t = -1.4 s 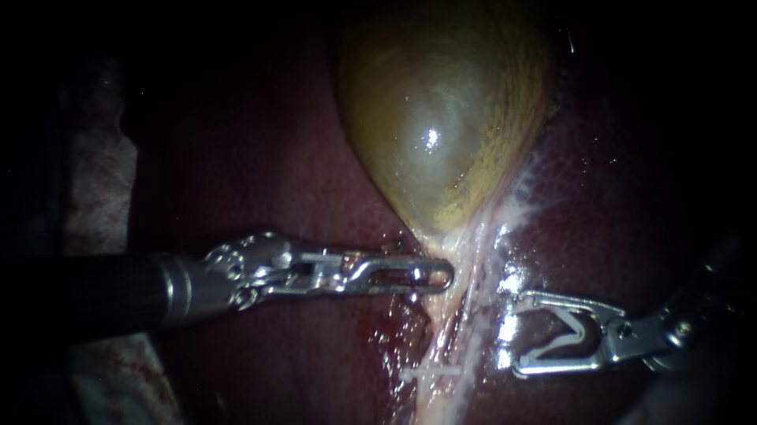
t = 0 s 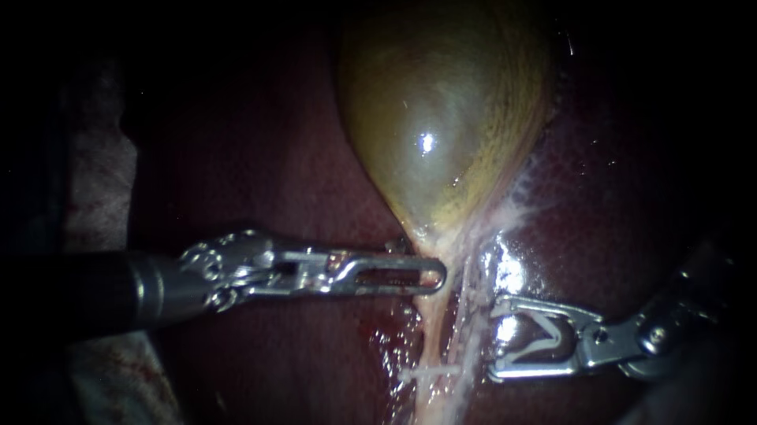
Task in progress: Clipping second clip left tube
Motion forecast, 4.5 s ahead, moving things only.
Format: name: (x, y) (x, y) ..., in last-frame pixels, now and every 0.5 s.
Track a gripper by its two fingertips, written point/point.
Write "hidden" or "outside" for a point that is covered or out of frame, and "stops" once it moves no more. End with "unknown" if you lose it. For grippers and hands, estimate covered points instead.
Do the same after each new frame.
white surgical clip: (529, 336) (507, 341) (485, 345) (476, 348) (468, 350) (460, 350) (448, 352) (441, 353) (433, 357) (429, 359)
right gripper: (496, 301)/(491, 377) (476, 305)/(472, 377) (457, 309)/(453, 378) (448, 317)/(445, 382) (442, 322)/(436, 382) (432, 324)/(425, 378) (418, 327)/(411, 376) (411, 333)/(406, 375) (404, 344)/(400, 368) (400, 350)/(396, 364)

